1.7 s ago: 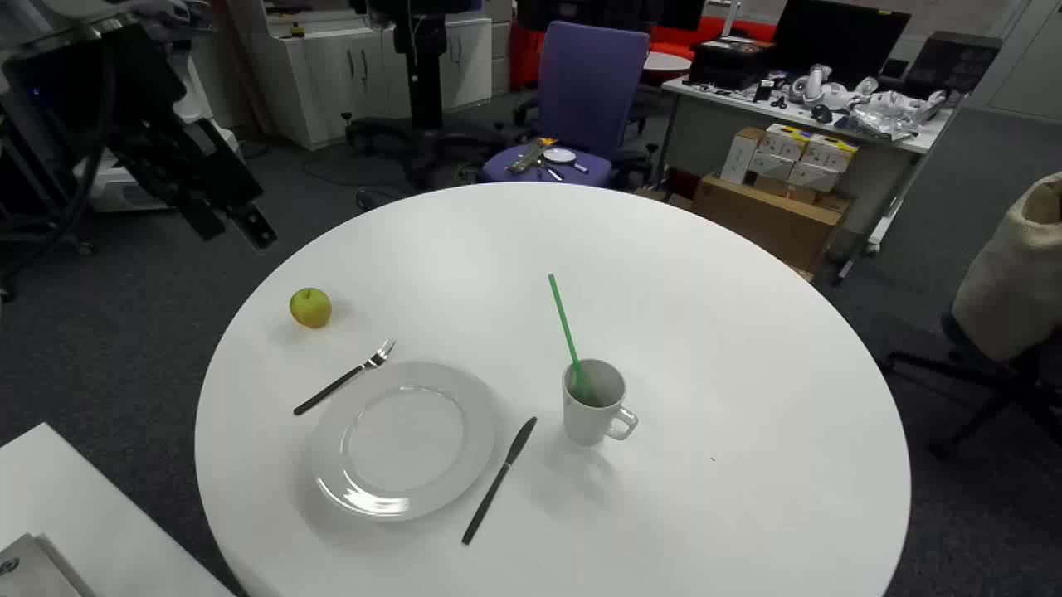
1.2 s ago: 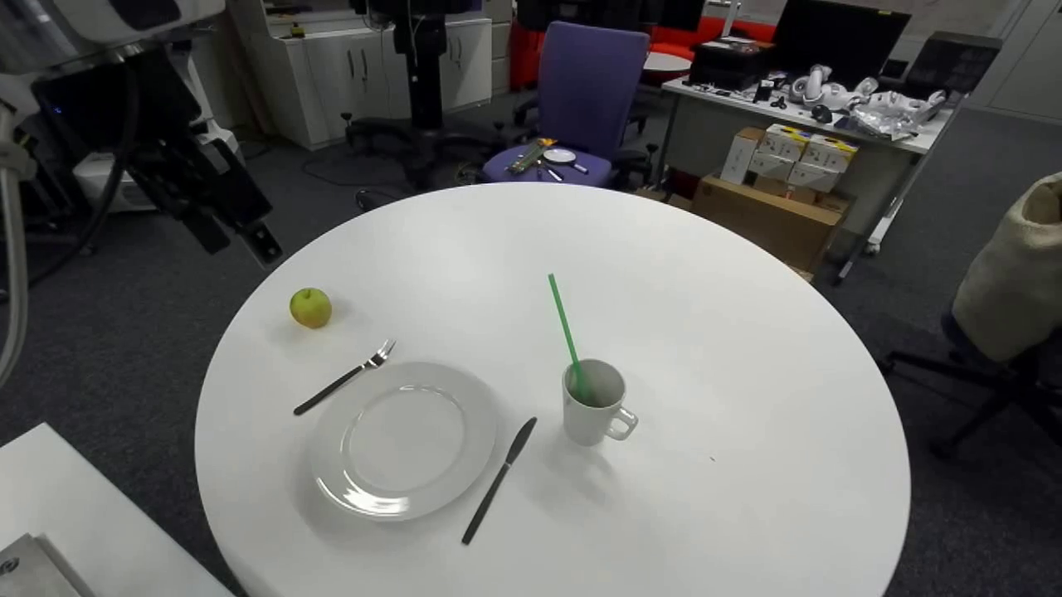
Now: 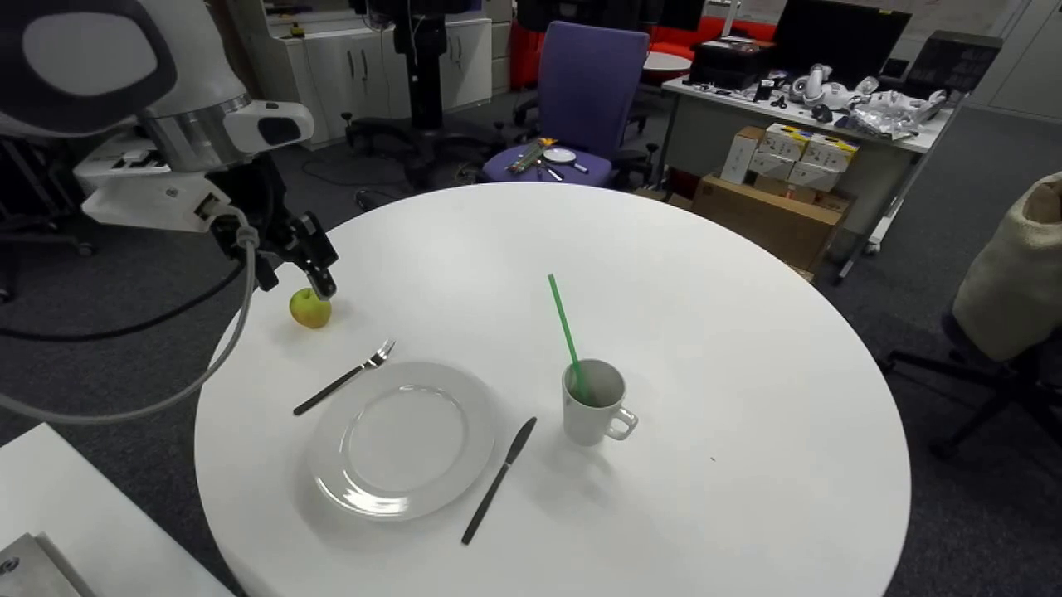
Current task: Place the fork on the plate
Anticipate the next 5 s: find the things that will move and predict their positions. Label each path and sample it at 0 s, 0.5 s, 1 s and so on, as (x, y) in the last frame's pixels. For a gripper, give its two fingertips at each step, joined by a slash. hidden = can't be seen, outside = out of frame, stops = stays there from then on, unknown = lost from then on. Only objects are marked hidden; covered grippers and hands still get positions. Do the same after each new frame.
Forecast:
gripper: (331, 295)/(277, 287) (335, 296)/(281, 289) (326, 324)/(277, 308) (335, 366)/(304, 339) (351, 369)/(326, 341) (356, 370)/(334, 347) (355, 372)/(336, 355) (358, 377)/(339, 361) (363, 377)/(345, 363) (362, 372)/(351, 364) (358, 370)/(355, 367)

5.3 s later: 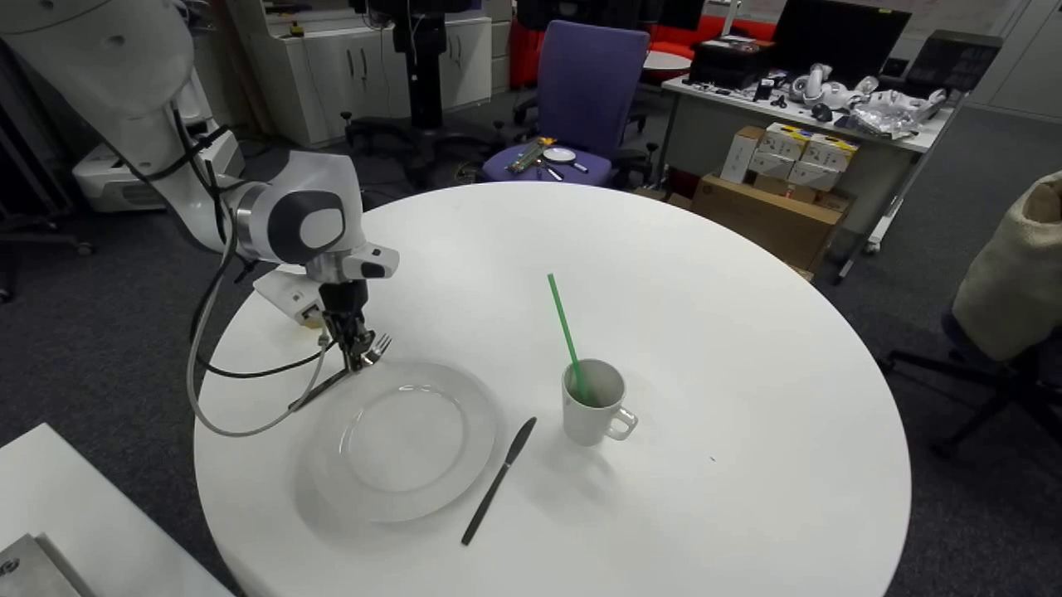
metal fork: (342, 373) (337, 356) (340, 364) (348, 385) (364, 397) (386, 406) (383, 420) (380, 419) (378, 418) (383, 419) (391, 422)
gripper: (357, 370)/(354, 367) (356, 352)/(353, 349) (350, 348)/(346, 346) (364, 375)/(360, 373) (390, 398)/(385, 397) (408, 396)/(403, 394) (402, 411)/(397, 409) (397, 411)/(392, 409) (397, 410)/(392, 407) (400, 411)/(395, 408) (408, 414)/(404, 412)

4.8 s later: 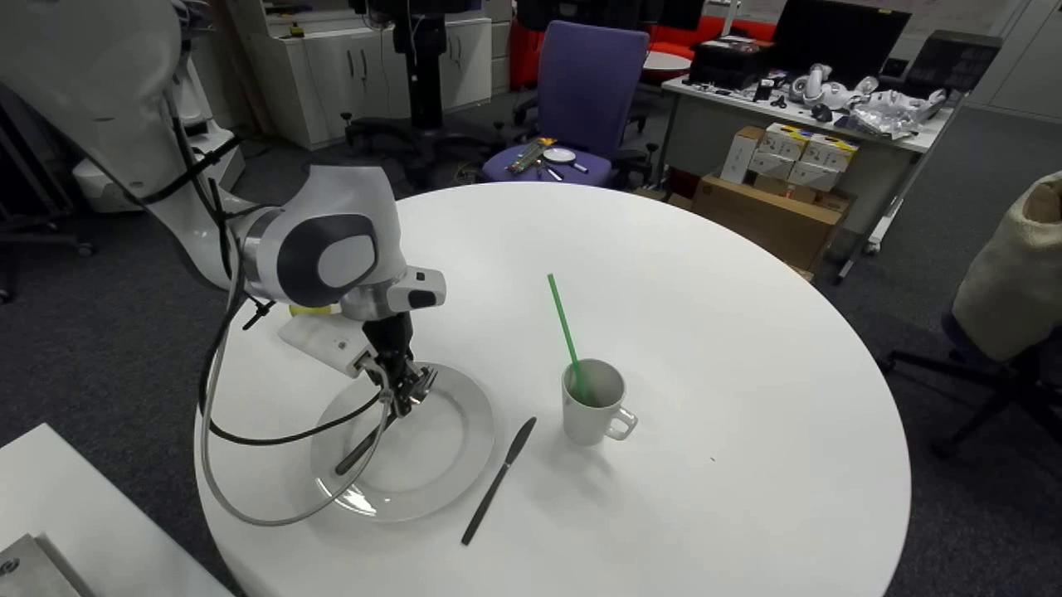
gripper: (405, 413)/(401, 410) (412, 416)/(408, 414) (416, 416)/(411, 413) (416, 415)/(412, 413) (416, 414)/(412, 412) (416, 414)/(412, 412) (418, 414)/(413, 411) (428, 416)/(404, 404) (429, 407)/(388, 389) (404, 381)/(359, 364) (366, 366)/(317, 344)

